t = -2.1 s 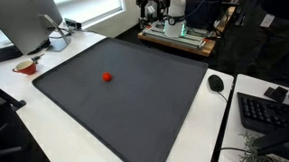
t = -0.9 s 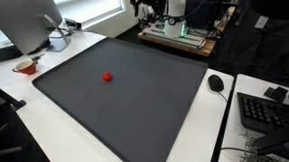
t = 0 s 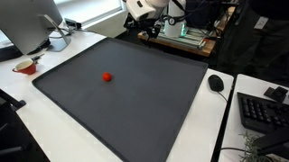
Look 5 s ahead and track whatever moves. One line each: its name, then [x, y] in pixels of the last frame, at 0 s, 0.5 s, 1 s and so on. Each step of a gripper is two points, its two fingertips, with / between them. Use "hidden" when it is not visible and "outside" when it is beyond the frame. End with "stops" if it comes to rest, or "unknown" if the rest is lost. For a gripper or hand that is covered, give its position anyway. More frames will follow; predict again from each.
gripper: [128, 33]/[145, 40] [126, 35]/[143, 42] [120, 47]/[135, 49] [122, 63]/[135, 61] [118, 67]/[130, 62] [108, 71]/[119, 63] [106, 74]/[117, 65] [104, 75]/[114, 66] [103, 78]/[113, 69] [101, 81]/[110, 69] [102, 81]/[110, 69]

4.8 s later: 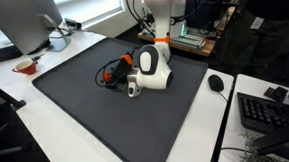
gripper: [101, 81]/[110, 69] [102, 81]/[110, 69] [101, 80]/[108, 71] [101, 79]/[106, 73] [102, 80]/[107, 74] [101, 79]/[106, 74] stops

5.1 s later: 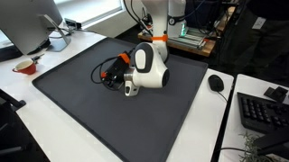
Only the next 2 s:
gripper: [101, 78]/[106, 72] [101, 81]/[108, 73] [107, 83]/[116, 72] [135, 71]/[143, 62] [158, 45]/[168, 43]

